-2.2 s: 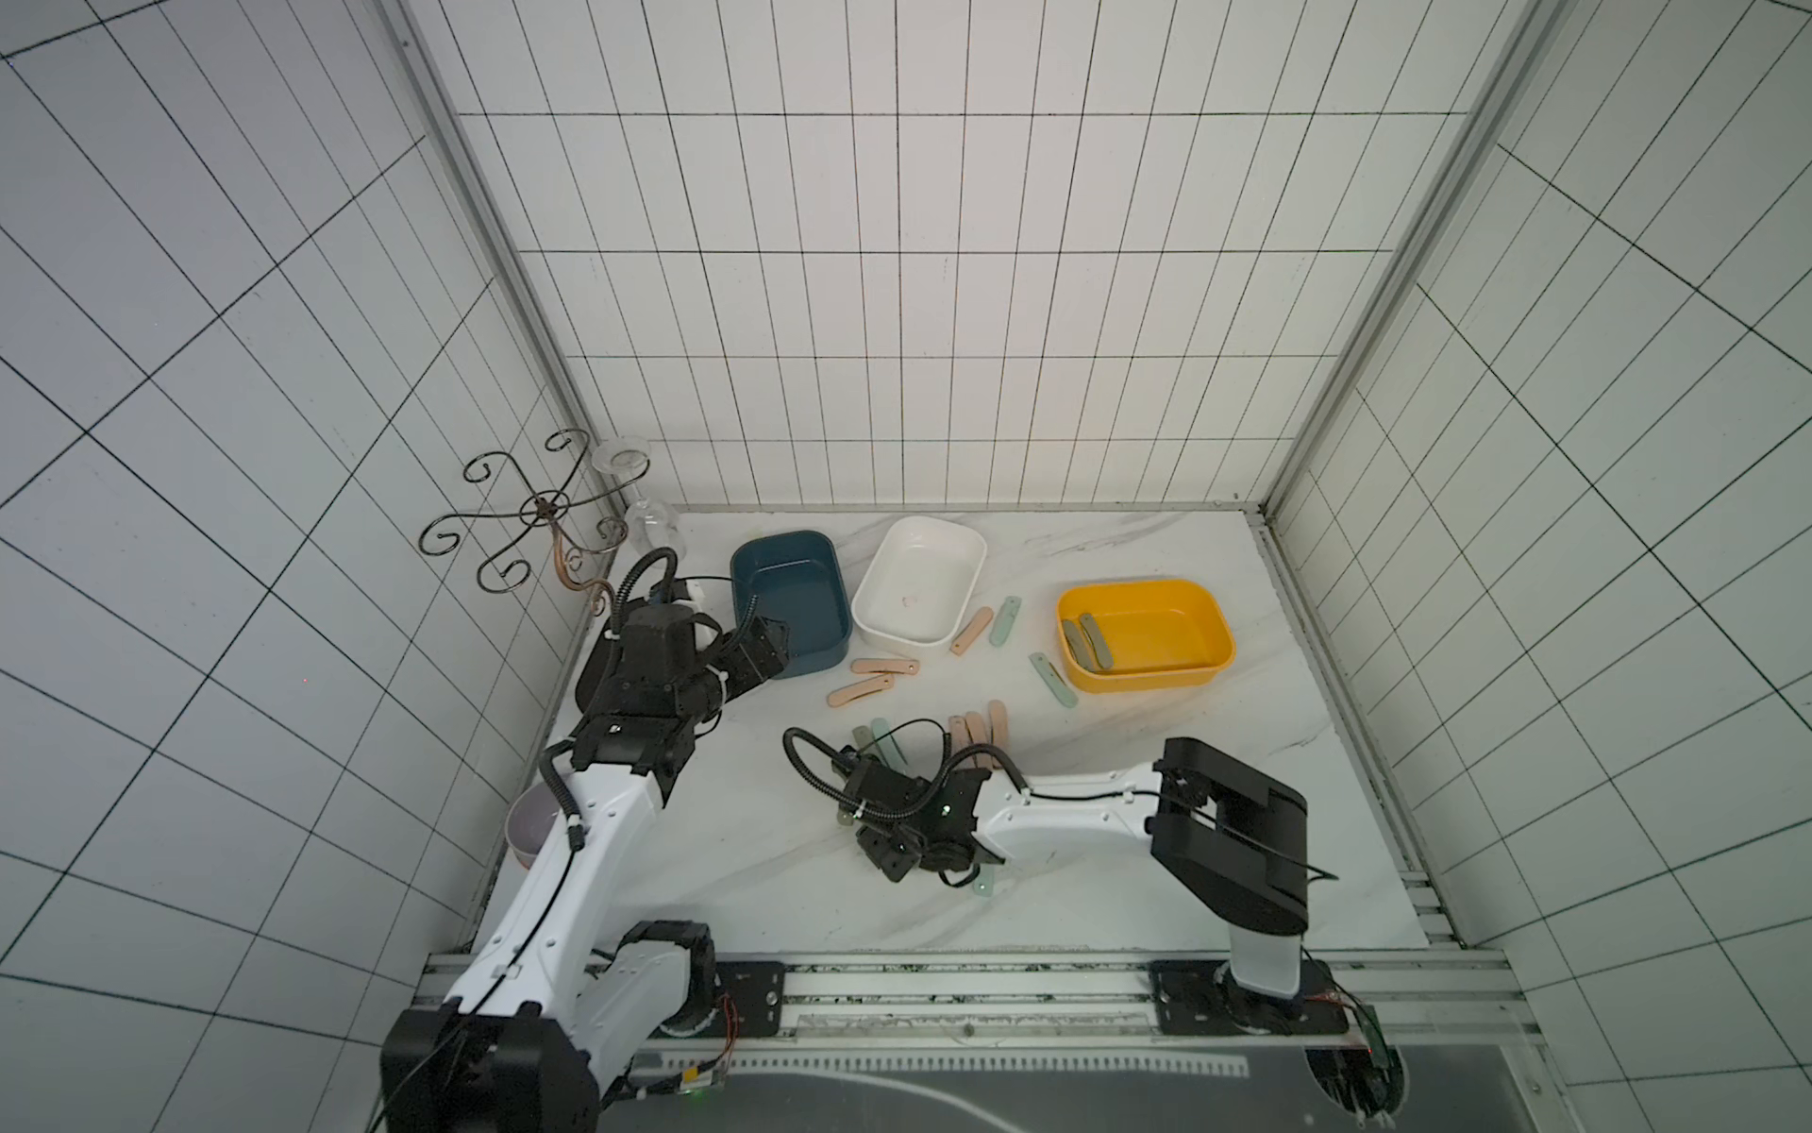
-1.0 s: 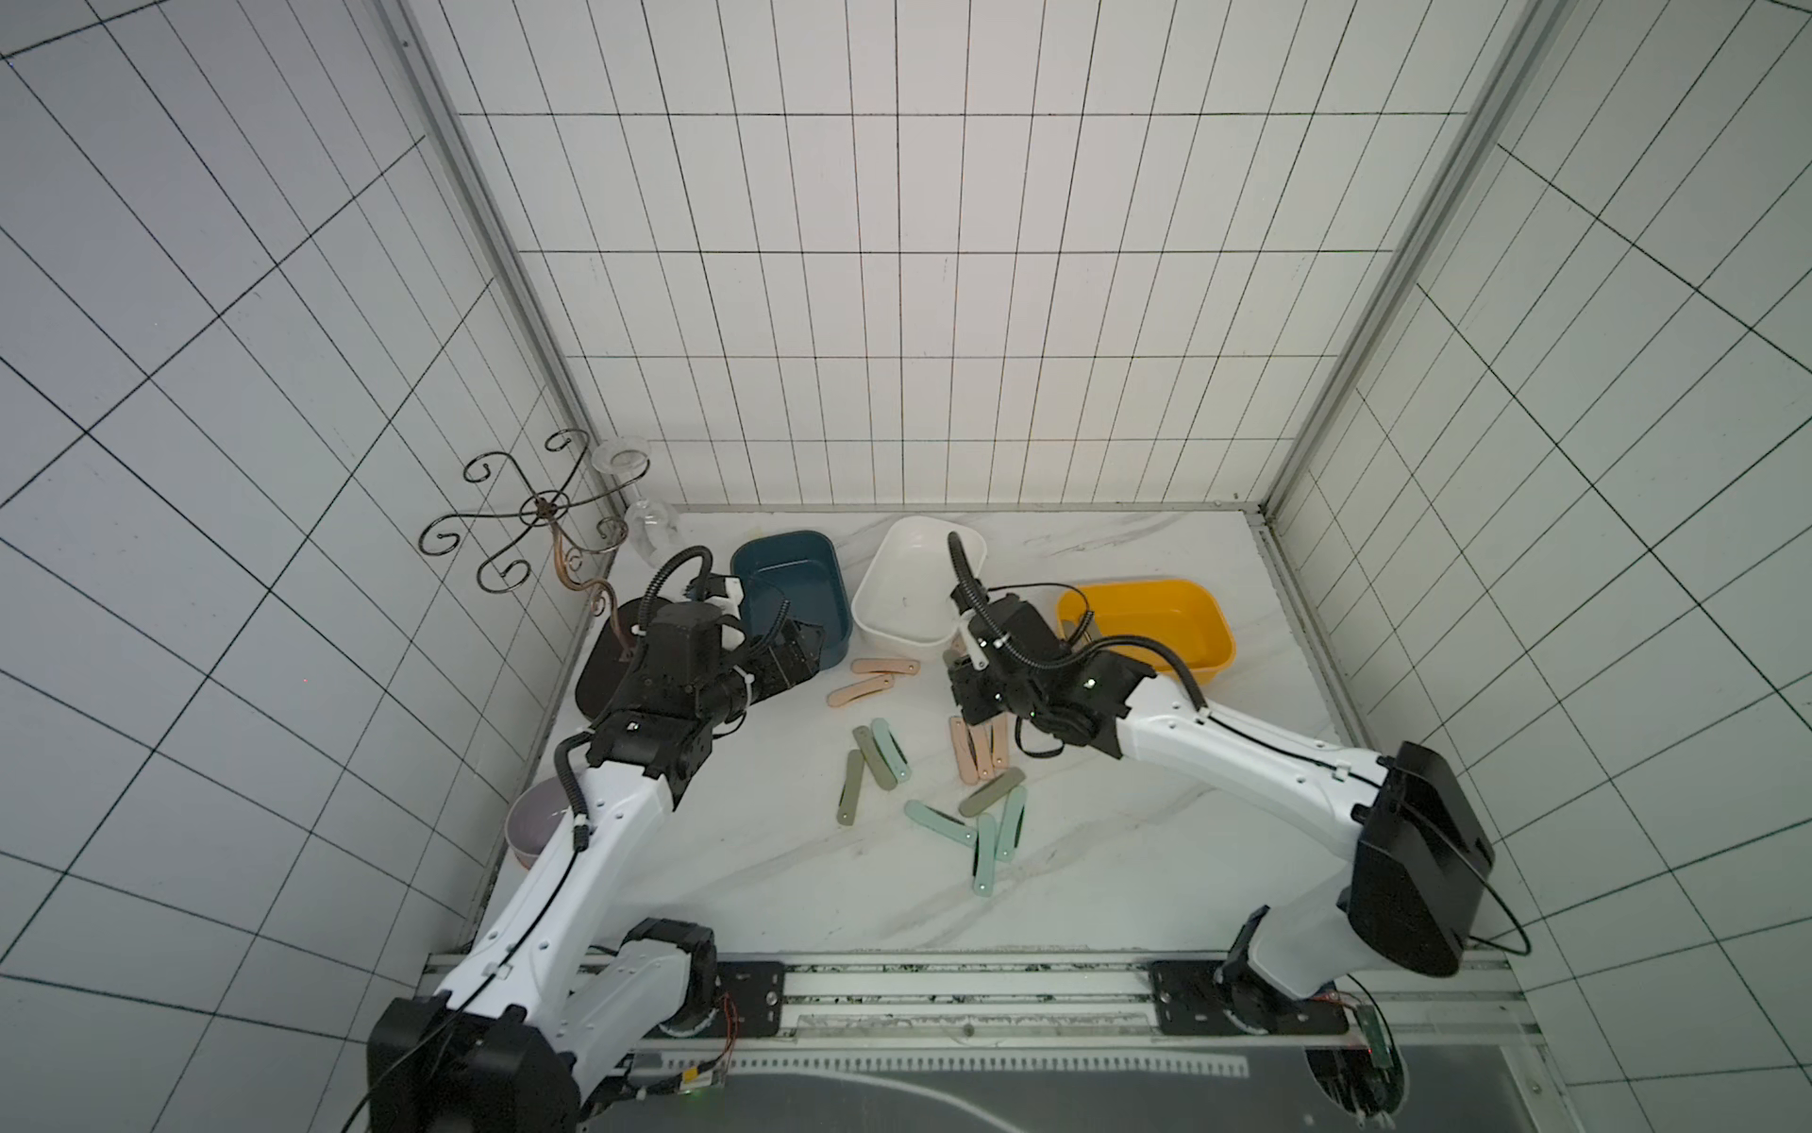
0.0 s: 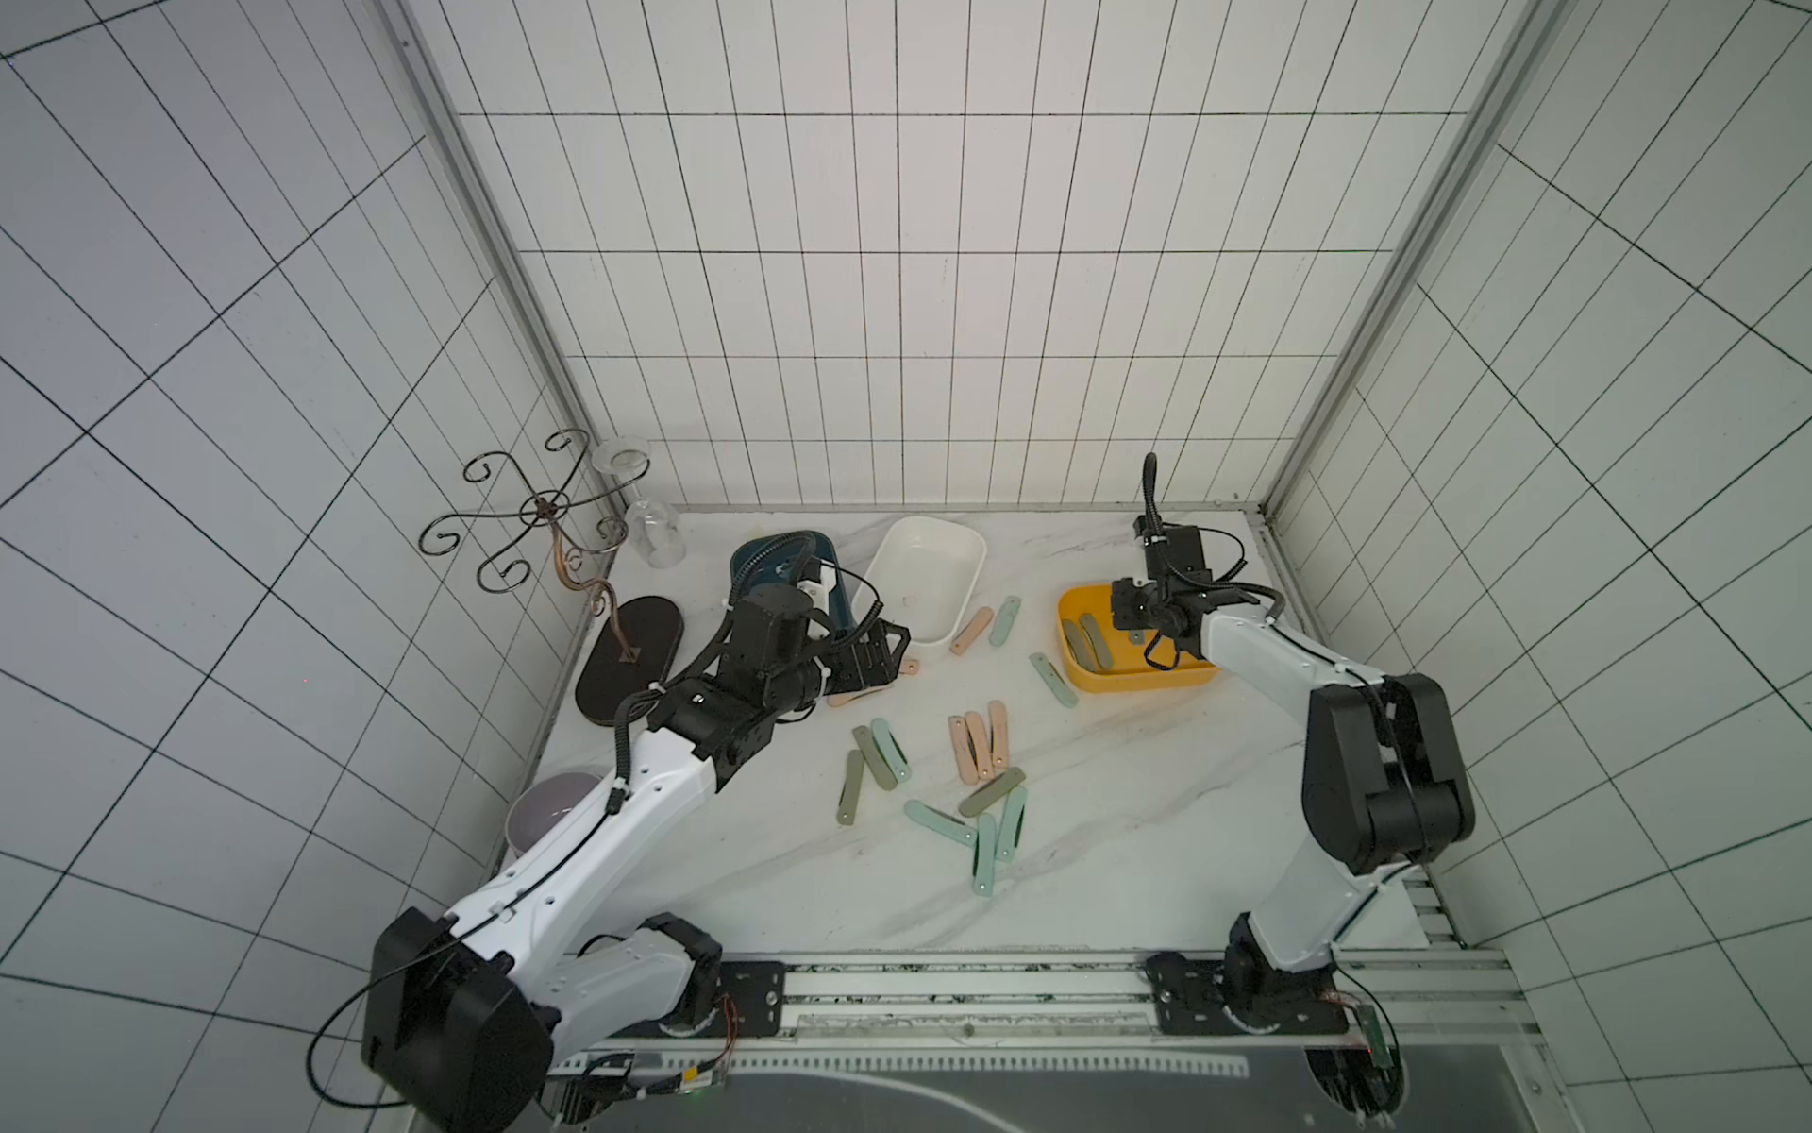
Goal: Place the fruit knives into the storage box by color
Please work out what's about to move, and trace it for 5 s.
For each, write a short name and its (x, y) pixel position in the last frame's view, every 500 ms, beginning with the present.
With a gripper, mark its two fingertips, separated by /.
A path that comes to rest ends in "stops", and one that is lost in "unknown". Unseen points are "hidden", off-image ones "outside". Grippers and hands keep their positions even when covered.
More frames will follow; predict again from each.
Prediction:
robot's left gripper: (847, 646)/(907, 635) (847, 647)/(907, 636) (845, 649)/(906, 638) (798, 649)/(858, 630) (738, 656)/(795, 627) (735, 665)/(793, 635) (724, 660)/(783, 631) stops
robot's right gripper: (1125, 598)/(1141, 597) (1113, 629)/(1129, 628) (1105, 621)/(1134, 620) (1026, 595)/(1056, 592) (884, 715)/(913, 699) (863, 771)/(895, 753) (864, 786)/(899, 767) (830, 800)/(866, 777) stops

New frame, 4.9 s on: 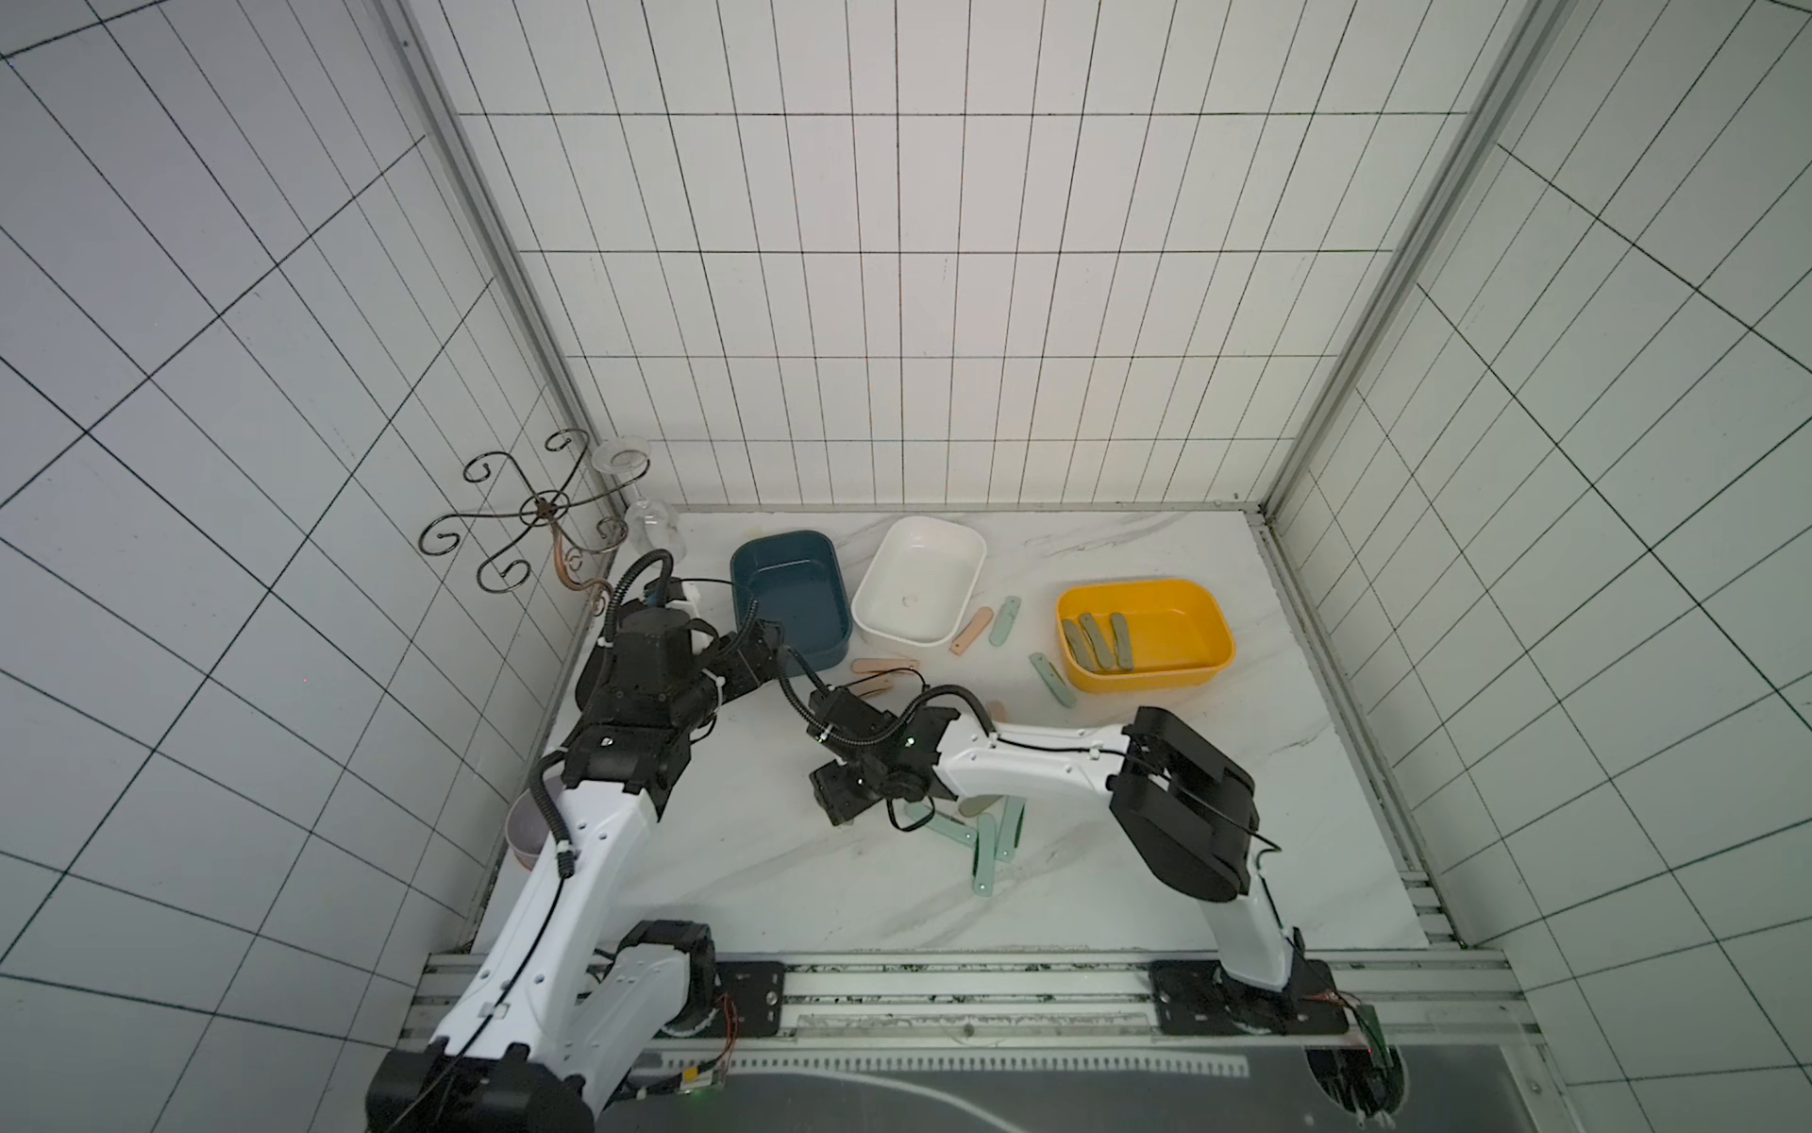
olive green folding fruit knife: hidden hidden hidden hidden (851, 787) (854, 787) (853, 772) (961, 672) (1040, 644) (1105, 638) (1144, 634)
robot's left gripper: (722, 656)/(781, 627) (723, 656)/(781, 627) (715, 657)/(773, 626) (702, 653)/(759, 616) (700, 649)/(757, 612) (700, 648)/(756, 610) (702, 636)/(756, 598) (719, 624)/(770, 588) (799, 604)/(854, 580) (827, 606)/(882, 584) (830, 605)/(886, 584)
robot's right gripper: (819, 800)/(856, 777) (818, 801)/(859, 778) (828, 807)/(869, 785) (829, 796)/(864, 777) (833, 784)/(857, 767) (835, 777)/(848, 767) (828, 762)/(841, 752) (930, 648)/(945, 643) (1135, 568)/(1152, 568) (1151, 600)/(1166, 599) (1140, 622)/(1156, 620)

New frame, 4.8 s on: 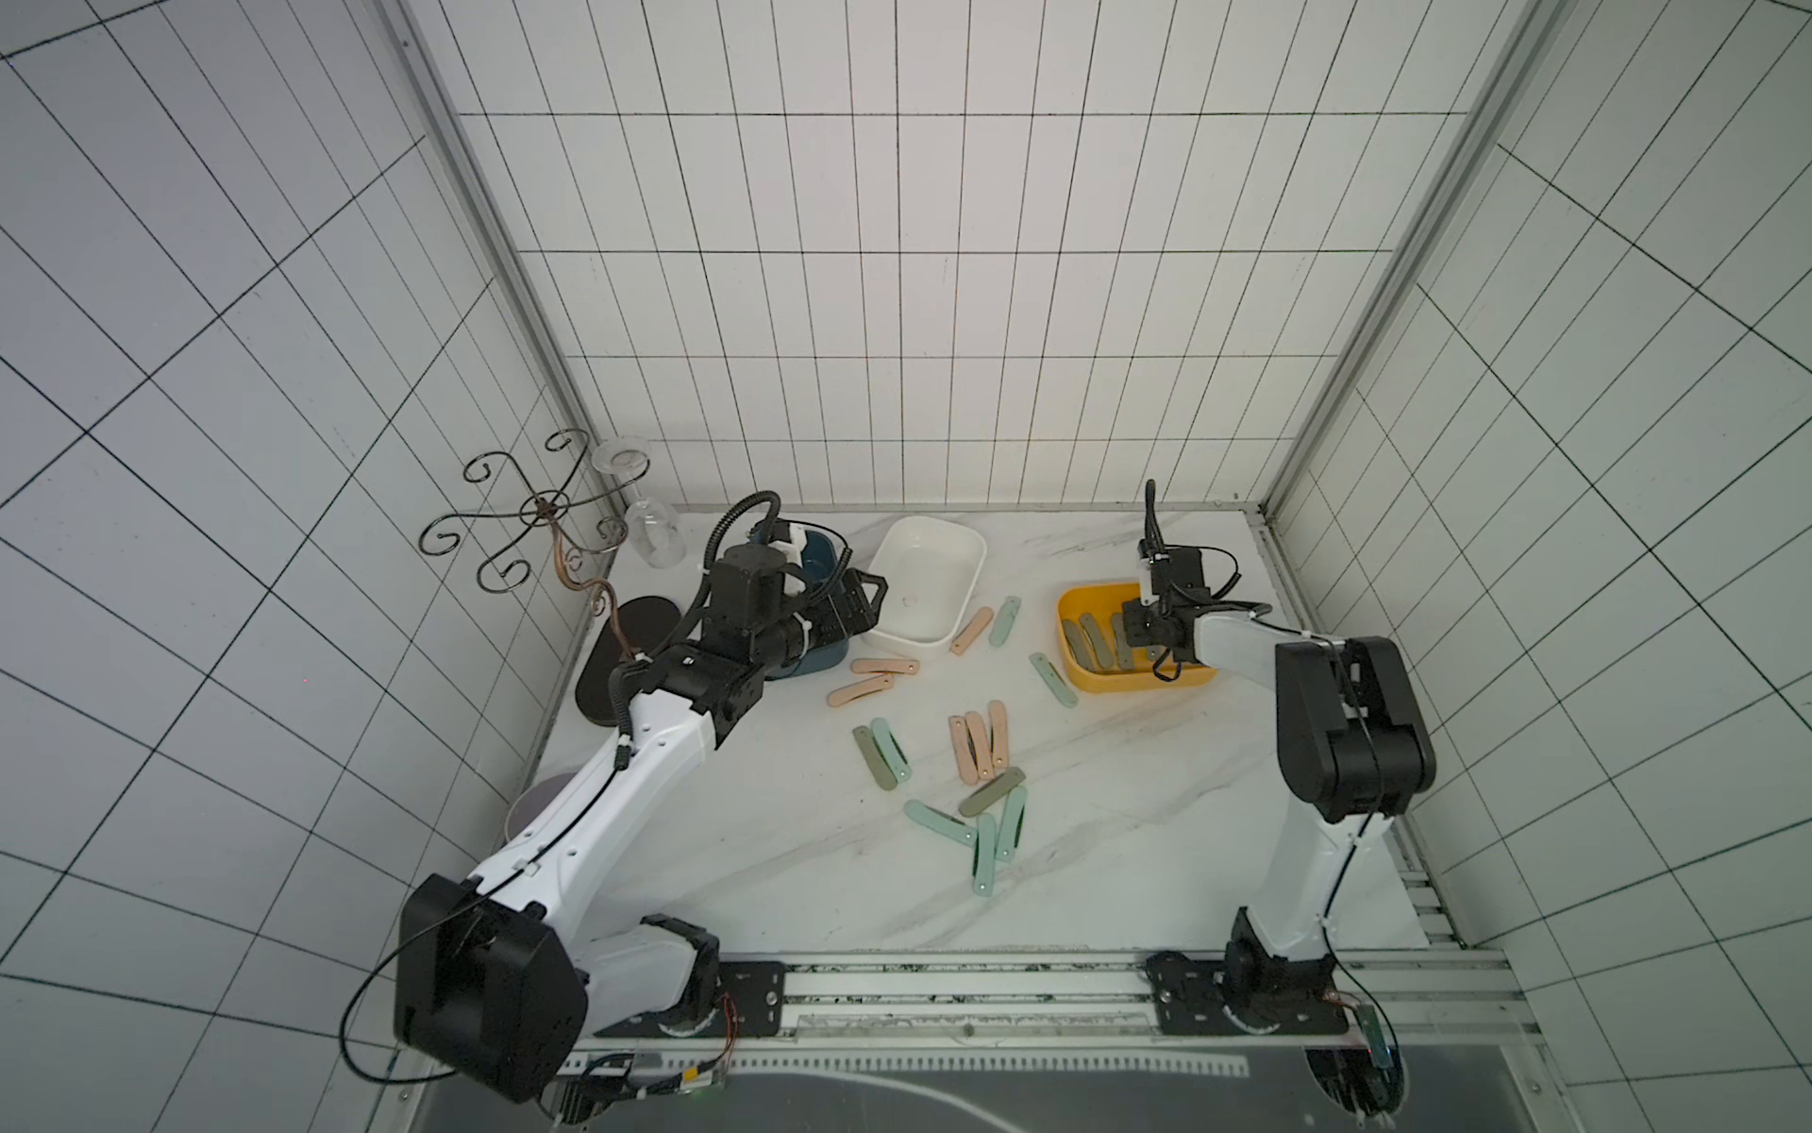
robot's left gripper: (829, 605)/(884, 584) (831, 604)/(886, 582) (820, 609)/(876, 588) (728, 645)/(780, 609) (705, 666)/(754, 623) stops
robot's right gripper: (1143, 616)/(1158, 614) (1135, 623)/(1161, 620) (1096, 580)/(1125, 579) (943, 662)/(970, 651) (883, 777)/(906, 759) (858, 761)/(879, 745) (858, 768)/(879, 753) (848, 772)/(869, 755) (846, 774)/(861, 759) (841, 755)/(855, 743) (829, 752)/(853, 730)

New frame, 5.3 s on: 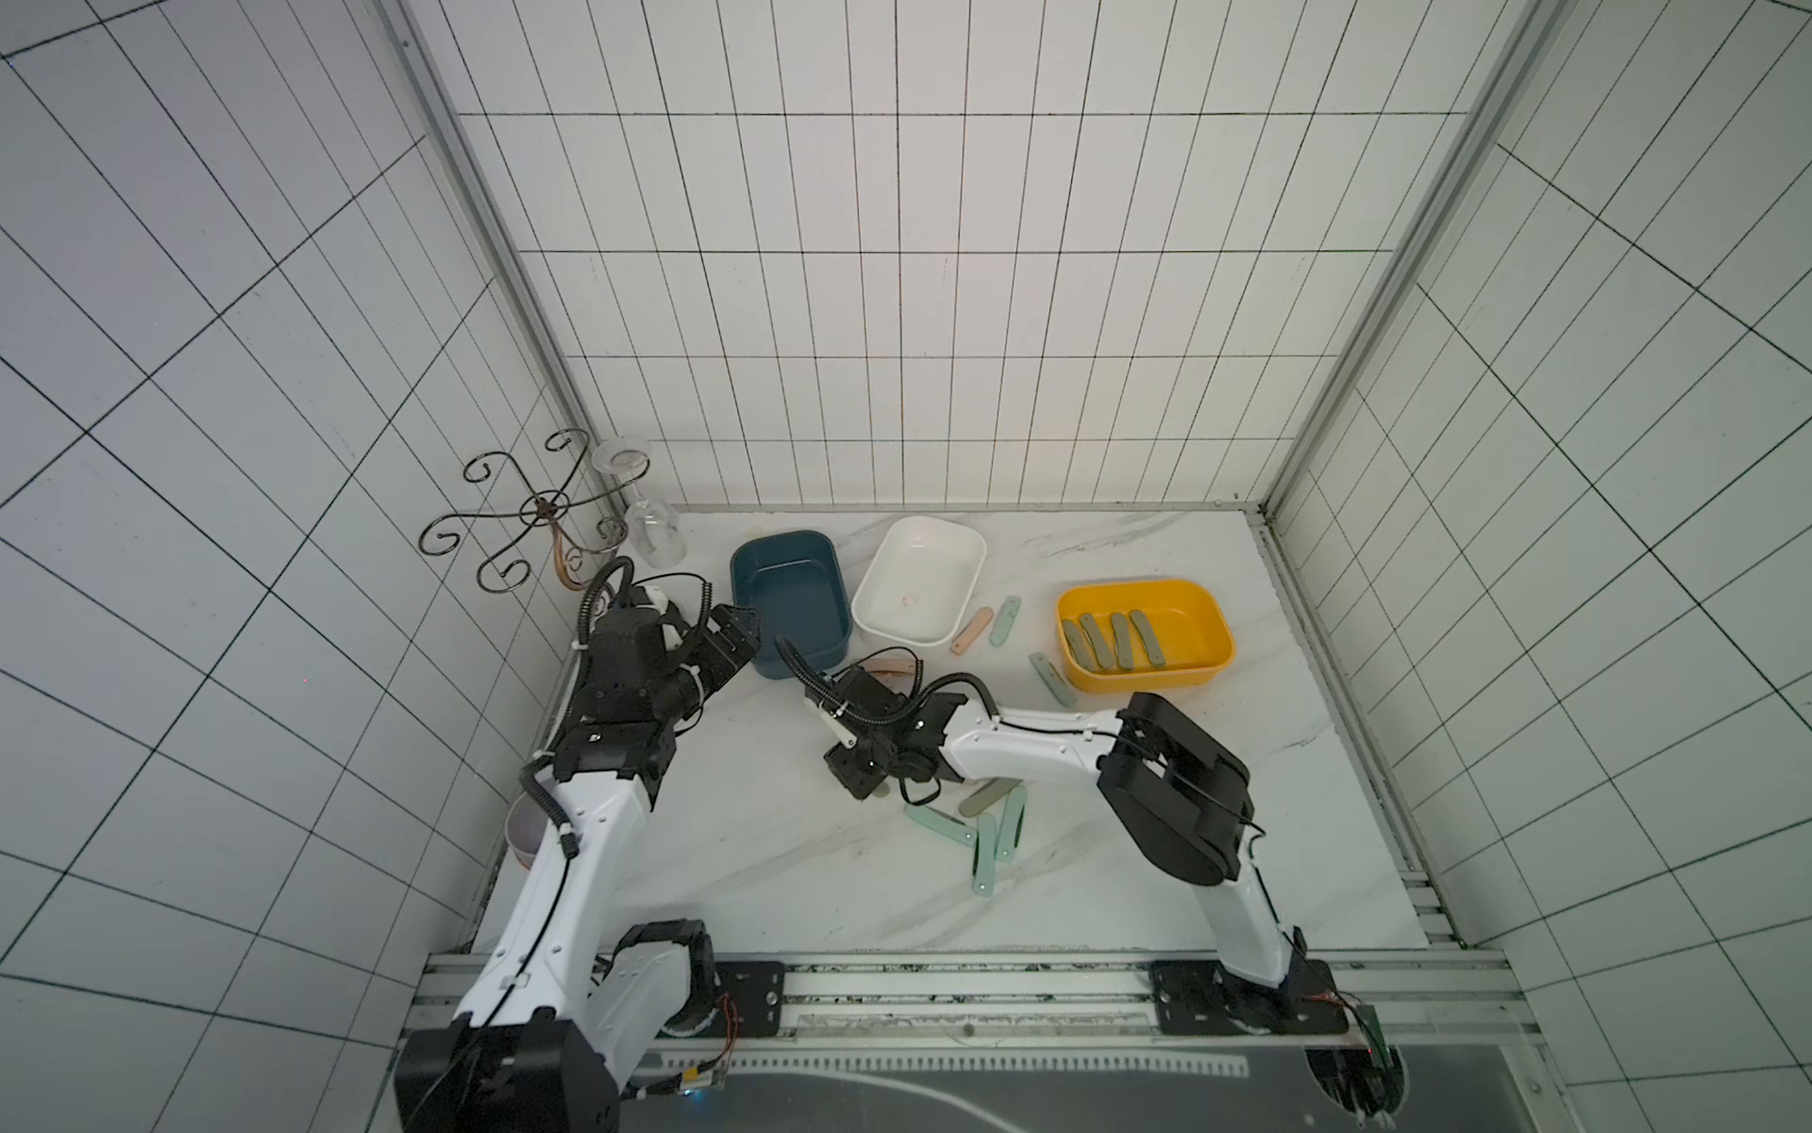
olive green folding fruit knife: (858, 770) hidden hidden (885, 715) (1006, 615) hidden hidden hidden (1167, 640) stops
robot's left gripper: (713, 658)/(757, 614) (713, 658)/(757, 614) (713, 658)/(756, 614) (714, 653)/(756, 609) (766, 627)/(812, 591) (834, 616)/(886, 591) (838, 618)/(890, 594) (843, 611)/(895, 587) (843, 611)/(895, 588) (838, 610)/(891, 586) (803, 621)/(857, 595)
robot's right gripper: (833, 770)/(856, 748) (838, 773)/(854, 755) (841, 768)/(851, 757) (849, 703)/(861, 694) (989, 599)/(1002, 595) (1139, 570)/(1154, 569) (1152, 593)/(1165, 591) (1157, 623)/(1170, 621) (1154, 629)/(1181, 626) (1140, 571)/(1170, 572) (1001, 654)/(1032, 643)

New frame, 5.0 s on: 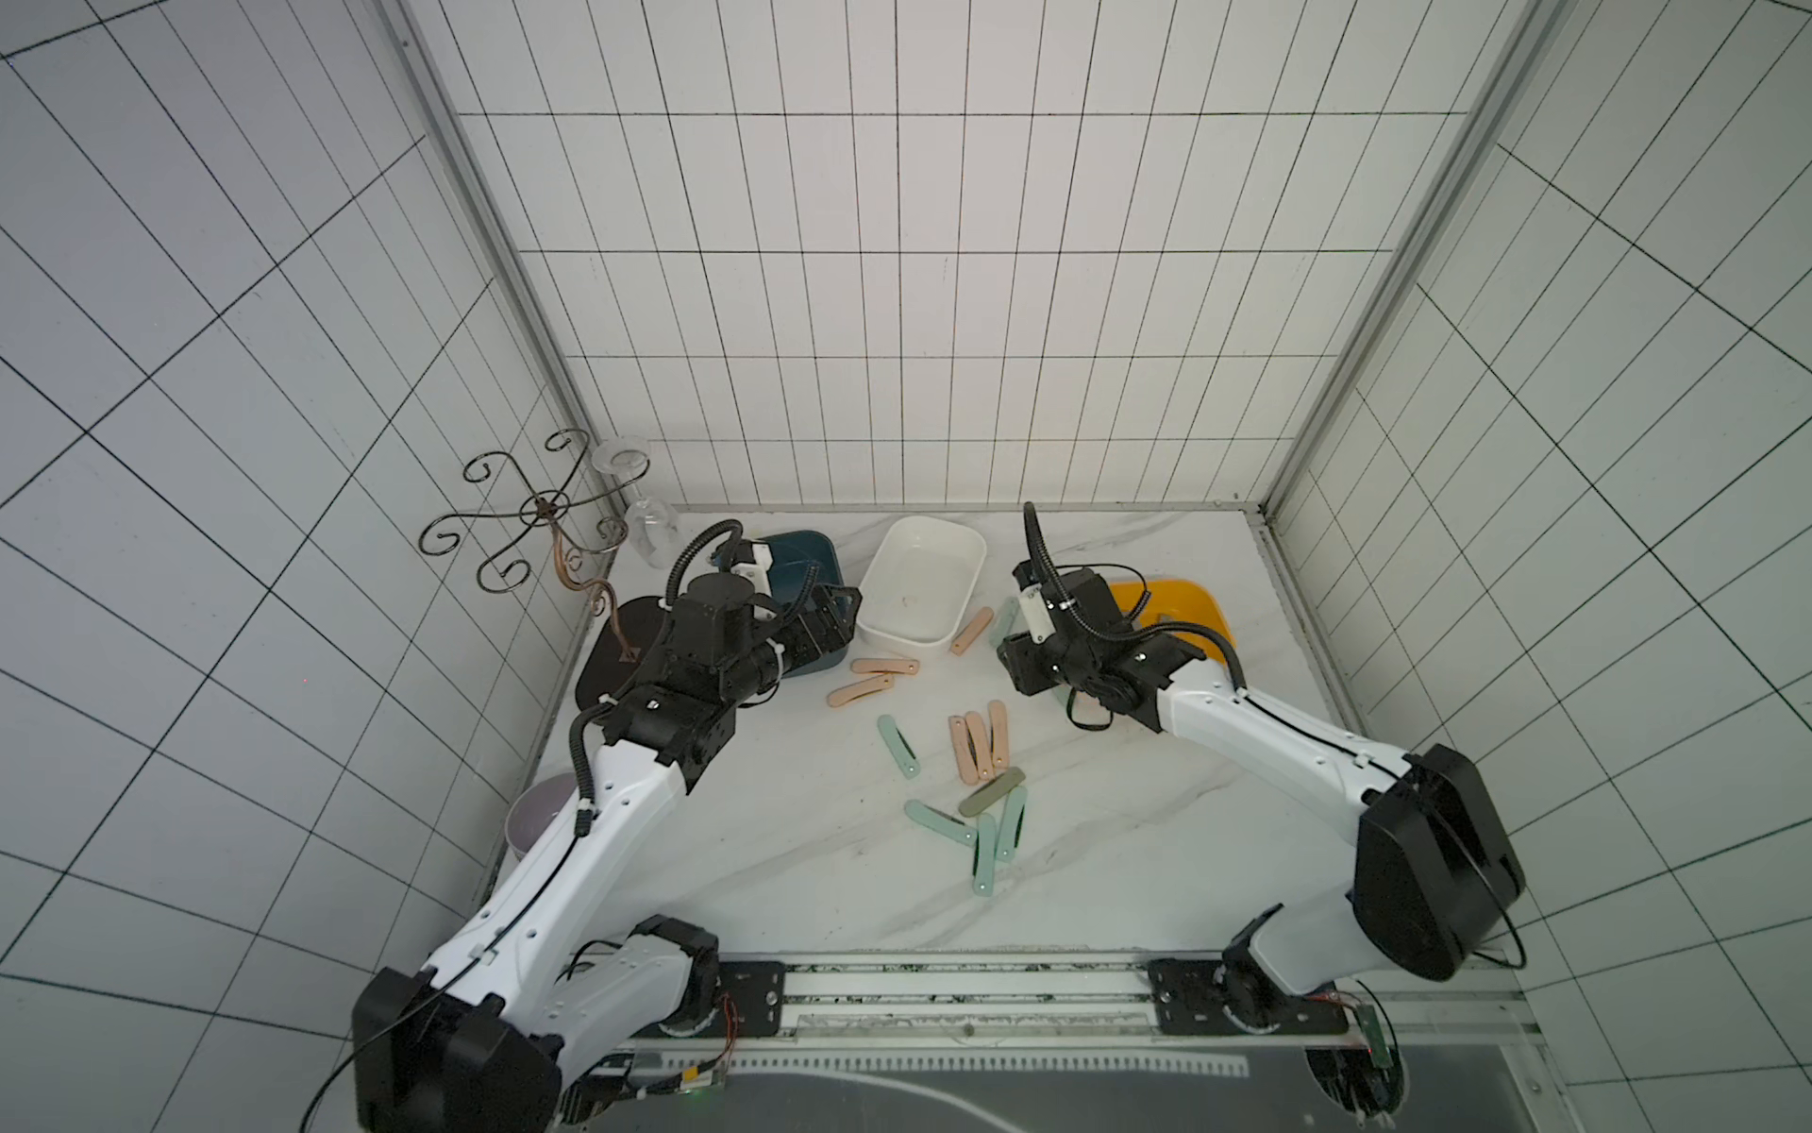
olive green folding fruit knife: (991, 793) (991, 793) (991, 793) (991, 793) (991, 793) hidden hidden hidden hidden (1065, 736) (1065, 736)
robot's right gripper: (1001, 654)/(1032, 643) (989, 715)/(1028, 706) (968, 729)/(1004, 723) (944, 752)/(978, 744) (912, 782)/(946, 768) (910, 835)/(945, 816) (938, 822)/(973, 807) (996, 767)/(1033, 761) (1038, 756)/(1083, 756) (1060, 744)/(1106, 749) (1043, 731)/(1080, 733)

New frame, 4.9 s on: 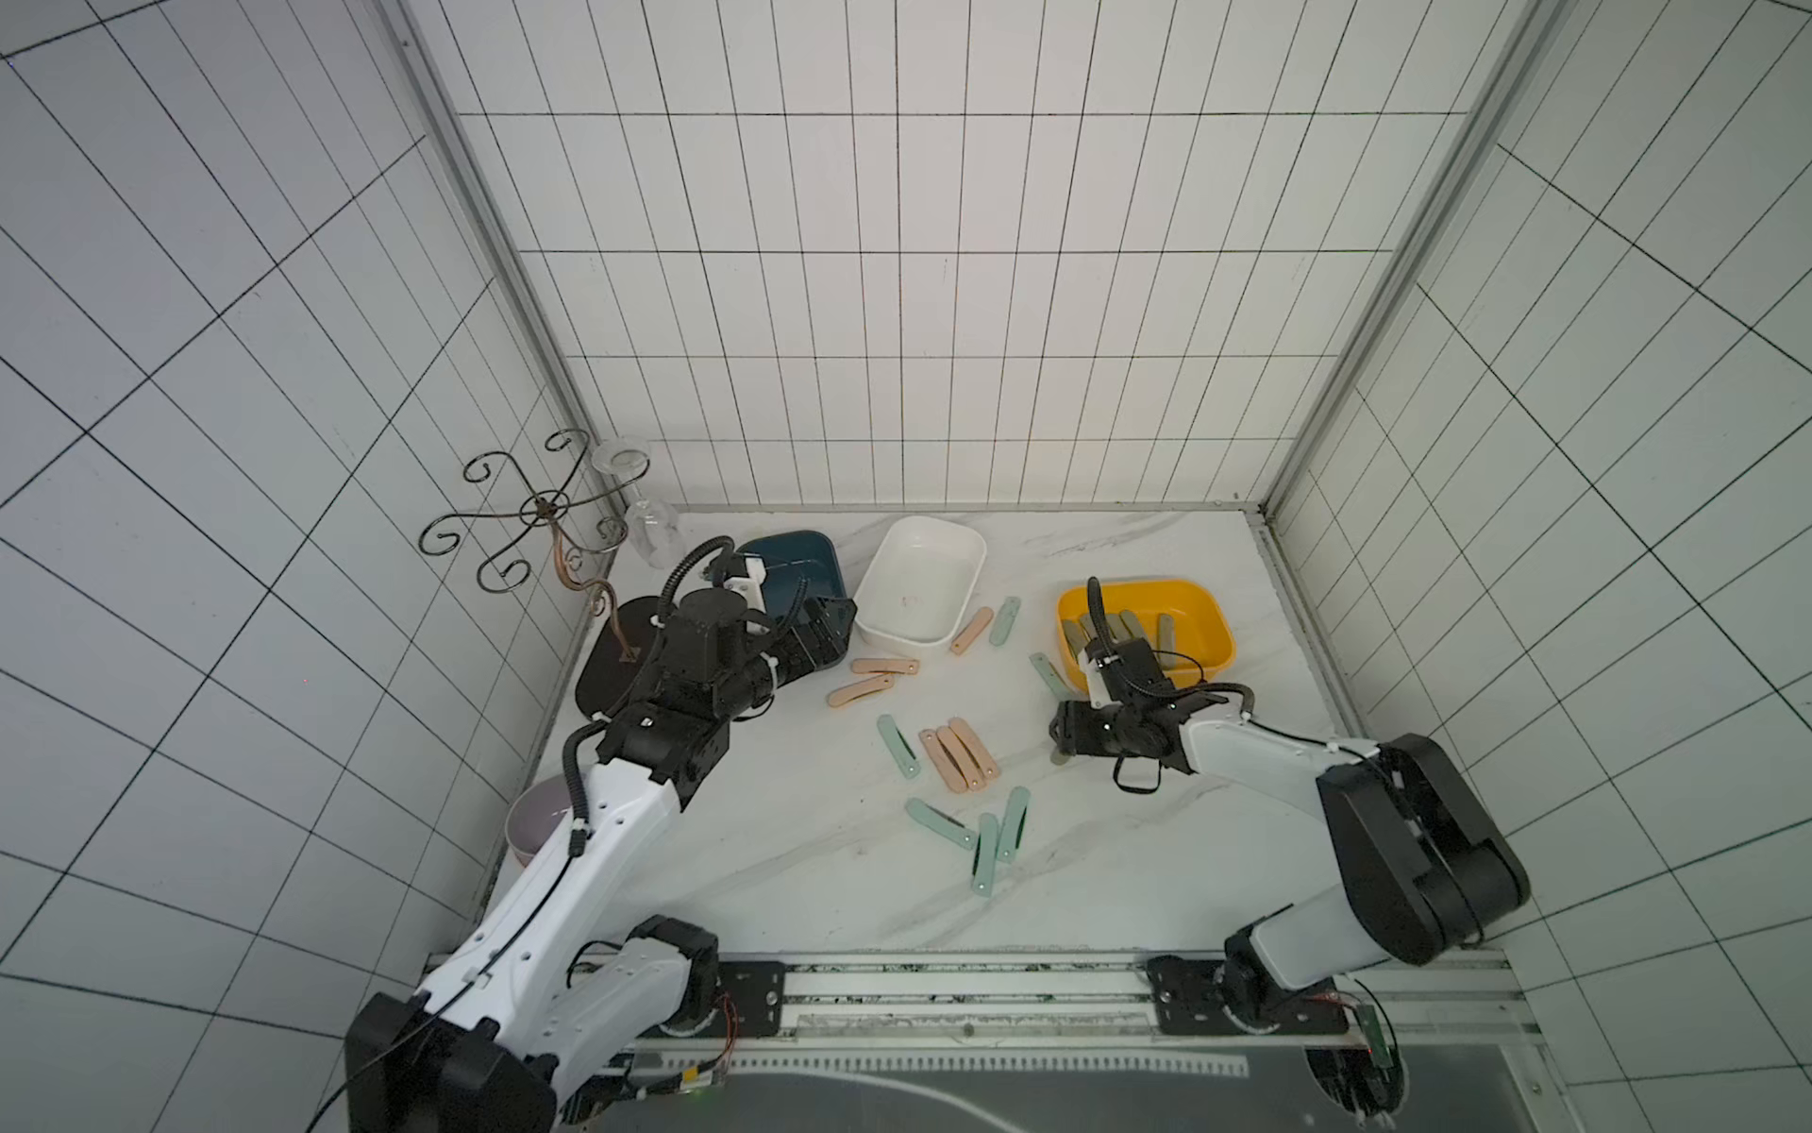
robot's left gripper: (800, 633)/(852, 606) (801, 635)/(852, 608) (801, 635)/(853, 608) (803, 634)/(854, 606) (815, 635)/(866, 609) (872, 621)/(925, 600) (887, 620)/(939, 600) (896, 618)/(948, 599) stops
robot's right gripper: (1049, 732)/(1088, 734) (1011, 743)/(1048, 738) (1015, 742)/(1042, 734) (1026, 741)/(1041, 736) (1037, 715)/(1053, 711) (1123, 625)/(1141, 625) (1165, 610)/(1183, 611) (1152, 621)/(1168, 620) (1151, 621)/(1166, 619) (1144, 625)/(1169, 623) (1146, 602)/(1182, 601)

